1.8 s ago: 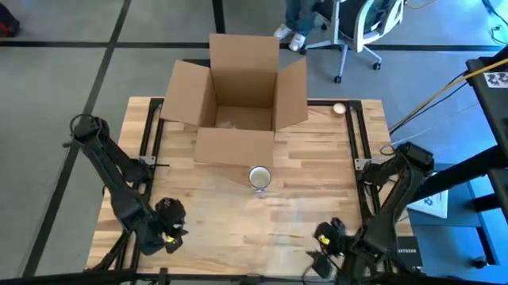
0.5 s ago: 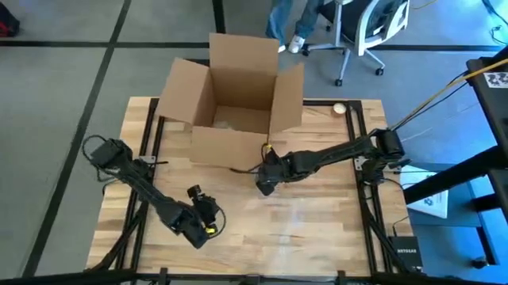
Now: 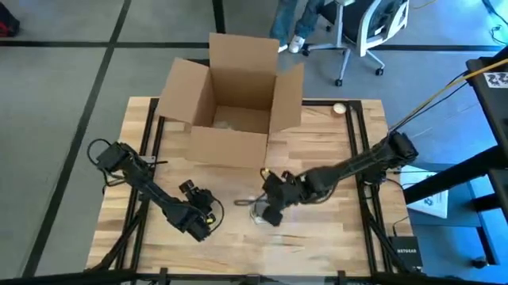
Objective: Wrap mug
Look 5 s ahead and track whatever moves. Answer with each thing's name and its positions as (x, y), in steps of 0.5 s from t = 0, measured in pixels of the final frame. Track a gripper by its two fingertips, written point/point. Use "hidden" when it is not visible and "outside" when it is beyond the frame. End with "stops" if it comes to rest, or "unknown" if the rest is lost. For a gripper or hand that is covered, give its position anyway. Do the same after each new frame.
white mug: (261, 211) (255, 221) (253, 217) stops
clear bubble wrap sheet: hidden hidden hidden hidden hidden hidden (281, 266) (252, 230) (245, 233) stops
left gripper: (214, 211)/(209, 207) (214, 214)/(210, 209) (212, 213)/(208, 209) (211, 213)/(206, 209) (211, 213)/(206, 209) (211, 213)/(206, 209) (212, 214)/(207, 209) (213, 216)/(208, 207) (216, 212)/(210, 201) (243, 219)/(241, 207) (244, 217)/(243, 209)
right gripper: (259, 207)/(262, 202) (253, 215)/(256, 211) (251, 214)/(254, 206) (261, 216)/(263, 204) (284, 236)/(285, 223) (301, 273)/(301, 263) (286, 257)/(287, 253) (262, 229)/(263, 225) (248, 219)/(249, 215) (248, 219)/(248, 215) (253, 223)/(253, 214)

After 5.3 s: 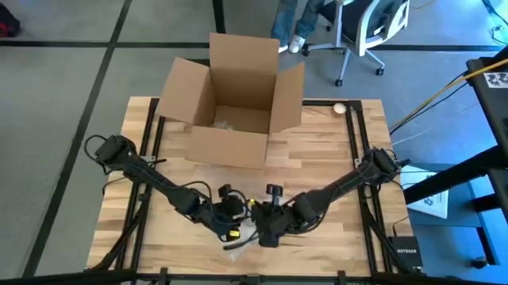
right gripper: (256, 225)/(256, 214) (253, 224)/(254, 211) (263, 227)/(264, 213) (270, 232)/(273, 220) (253, 225)/(255, 218) (239, 220)/(240, 216) stops

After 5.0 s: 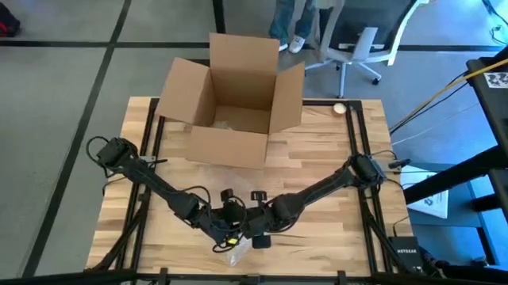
swivel office chair: (359, 35) (356, 37) (352, 38) (348, 38) (347, 36) (347, 36) (348, 38) (346, 40) (340, 42) (341, 42) (344, 42)
left gripper: (242, 222)/(241, 219) (242, 222)/(241, 219) (242, 222)/(241, 219) (242, 222)/(241, 219) (242, 223)/(241, 218) (244, 223)/(243, 212) (248, 222)/(246, 209) (250, 220)/(248, 209) (247, 220)/(245, 214) stops
right gripper: (238, 222)/(239, 219) (239, 222)/(240, 217) (242, 223)/(242, 214) (248, 225)/(247, 210) (244, 222)/(245, 214) (243, 220)/(244, 216) (245, 220)/(245, 213) (245, 220)/(245, 211) (243, 219)/(244, 215) stops

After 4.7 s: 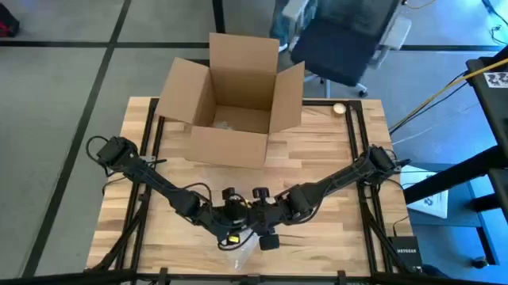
swivel office chair: (343, 41) (345, 42) (348, 43) (344, 41) (340, 43) (336, 43) (335, 43) (332, 45) (331, 45) (338, 43) (345, 43)
left gripper: (245, 220)/(244, 216) (244, 220)/(243, 216) (244, 220)/(242, 216) (244, 220)/(242, 216) (244, 221)/(243, 217) (246, 223)/(245, 219) (248, 224)/(246, 220) (248, 224)/(246, 218) (249, 222)/(247, 210) (253, 221)/(251, 209) (253, 221)/(252, 215)
right gripper: (244, 225)/(243, 212) (241, 223)/(240, 214) (237, 222)/(237, 215) (239, 223)/(239, 218) (243, 223)/(242, 213) (258, 222)/(255, 210) (257, 221)/(258, 215) (249, 222)/(250, 218) (239, 224)/(240, 220) (238, 224)/(239, 220) (243, 223)/(243, 214)

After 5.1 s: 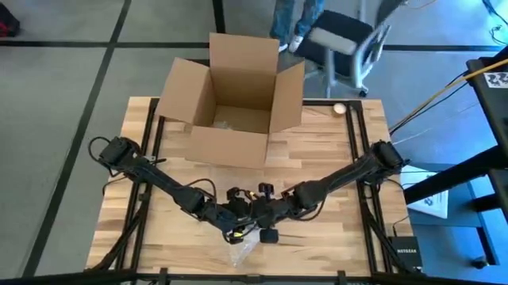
right gripper: (245, 223)/(245, 213) (269, 218)/(271, 206) (276, 218)/(277, 209) (272, 219)/(272, 213) (273, 218)/(273, 214) (268, 219)/(268, 216) (258, 221)/(258, 218) stops

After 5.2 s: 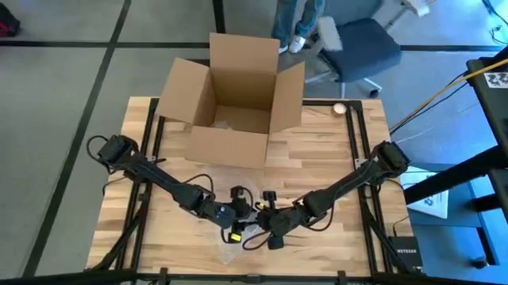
clear bubble wrap sheet: (240, 228) (240, 228) (241, 228) (241, 229) (241, 229) (241, 230) (241, 230) (244, 231) (246, 231) (249, 232) (251, 233)
swivel office chair: (356, 41) (365, 41) (359, 41) (351, 40) (348, 39) (346, 38) (344, 37) (342, 35) (340, 33) (339, 31) (338, 29)
left gripper: (257, 222)/(255, 211) (256, 222)/(254, 213) (256, 222)/(254, 218) (254, 221)/(253, 218) (251, 221)/(250, 216) (248, 221)/(248, 213) (245, 221)/(245, 211) (245, 222)/(244, 213) (245, 223)/(244, 216) (244, 224)/(243, 218) (243, 225)/(242, 219)
right gripper: (254, 221)/(254, 218) (252, 220)/(252, 217) (255, 223)/(254, 215) (248, 223)/(247, 211) (245, 222)/(244, 211) (243, 222)/(242, 213) (241, 221)/(241, 214) (242, 221)/(242, 216) stops

